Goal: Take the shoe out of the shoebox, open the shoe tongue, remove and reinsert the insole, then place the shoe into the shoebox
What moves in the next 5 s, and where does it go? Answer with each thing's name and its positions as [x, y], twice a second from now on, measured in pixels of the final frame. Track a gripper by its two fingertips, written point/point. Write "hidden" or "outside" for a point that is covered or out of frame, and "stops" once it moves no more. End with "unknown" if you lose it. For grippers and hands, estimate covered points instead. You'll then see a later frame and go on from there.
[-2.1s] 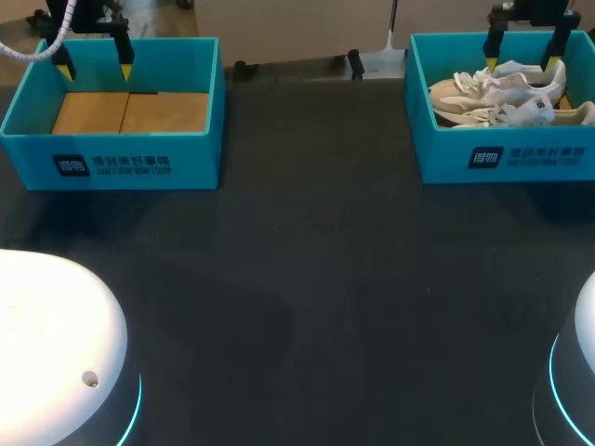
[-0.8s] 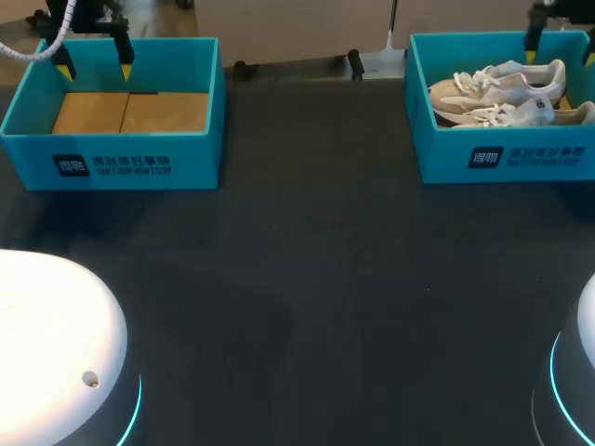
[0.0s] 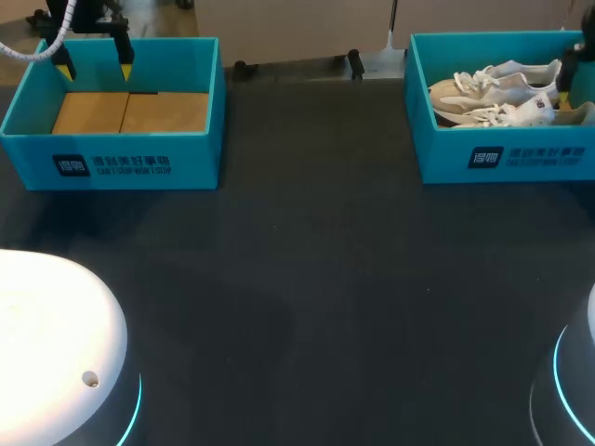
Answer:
white sneaker: [521, 133] [521, 133] [521, 133] [521, 132] [521, 115] [522, 93] [522, 75] [522, 57] [507, 51] [457, 81] [399, 118]
robot's right gripper: [565, 102]/outside [565, 118]/outside [567, 123]/outside [575, 130]/[593, 129] [586, 124]/[591, 124] outside outside outside outside [546, 75]/[552, 74] [489, 112]/[495, 111]

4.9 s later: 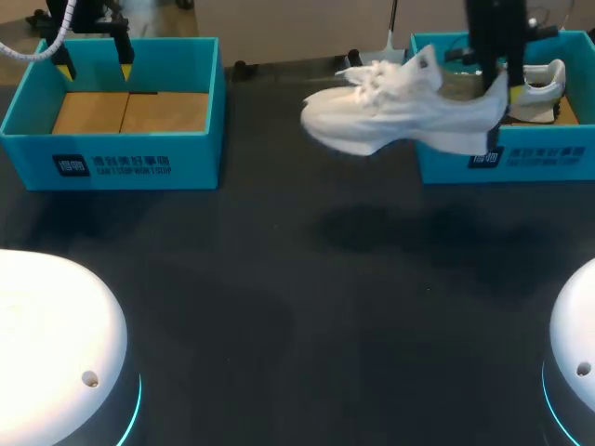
white sneaker: [406, 111] [369, 150] [336, 187] [319, 200] [314, 202] [295, 225] [298, 259] [304, 278] [308, 289] stops
robot's right gripper: [501, 105]/[507, 103] [472, 143]/[479, 142] [444, 182]/[451, 180] [426, 198]/[433, 197] [425, 197]/[432, 195] [395, 217]/[402, 216] [393, 246]/[398, 245] [392, 269]/[397, 268] [395, 277]/[400, 276] [375, 277]/[409, 268] [358, 262]/[408, 240]

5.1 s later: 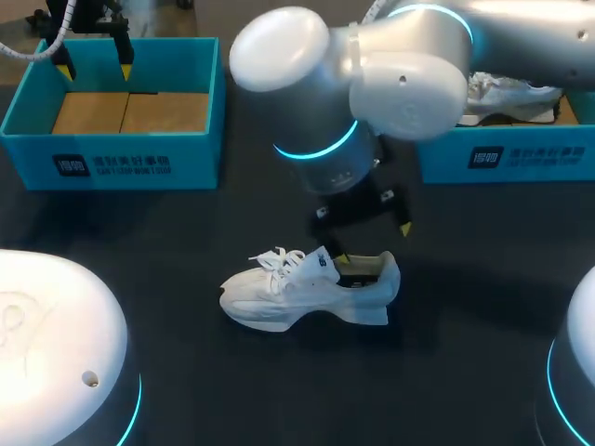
robot's right gripper: [349, 259]/[399, 234] [335, 268]/[375, 230] [347, 275]/[377, 232] [379, 279]/[384, 233] [386, 273]/[389, 226] [400, 275]/[396, 229] [412, 274]/[403, 232] [419, 285]/[412, 243] [427, 296]/[424, 255] [427, 297]/[424, 256] [409, 305]/[408, 262]

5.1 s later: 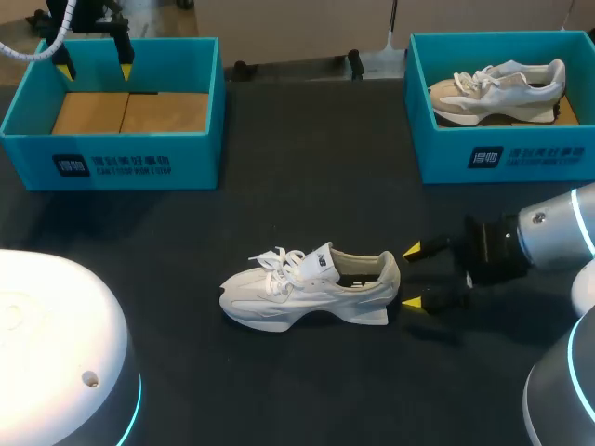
robot's left gripper: [76, 77]/[125, 76] [76, 77]/[125, 77] [76, 77]/[125, 76] [76, 77]/[125, 76] [76, 77]/[125, 76] [96, 88]/[145, 86] [130, 113]/[183, 109] [176, 152]/[230, 147] [191, 174]/[246, 169] [196, 176]/[251, 171] [206, 208]/[264, 202]
robot's right gripper: [405, 305]/[406, 263] [386, 311]/[388, 269] [372, 314]/[373, 273] [363, 313]/[364, 276] stops

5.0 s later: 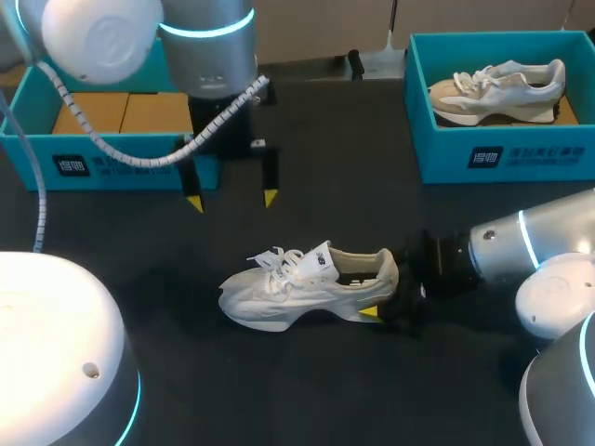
robot's left gripper: [206, 208]/[264, 202] [222, 239]/[281, 232] [256, 250]/[313, 244] [284, 250]/[338, 248] [303, 256]/[355, 258] [296, 269]/[345, 273] [282, 263]/[329, 272] [279, 263]/[318, 269] [283, 271]/[285, 271] [252, 281]/[254, 281] [231, 298]/[240, 296]

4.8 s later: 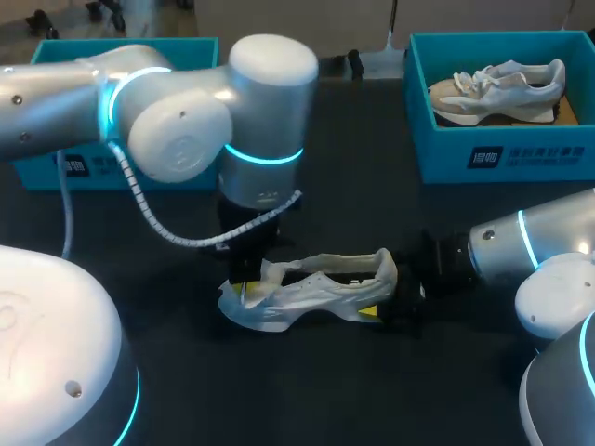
robot's left gripper: [239, 292]/[242, 291] [212, 304]/[242, 299] [208, 285]/[261, 284] [237, 249]/[288, 262] [258, 205]/[288, 228] [276, 206]/[277, 208] [277, 207]/[277, 208] [306, 217]/[305, 218] [320, 235]/[320, 236] [332, 248]/[332, 248] [342, 269]/[342, 269]

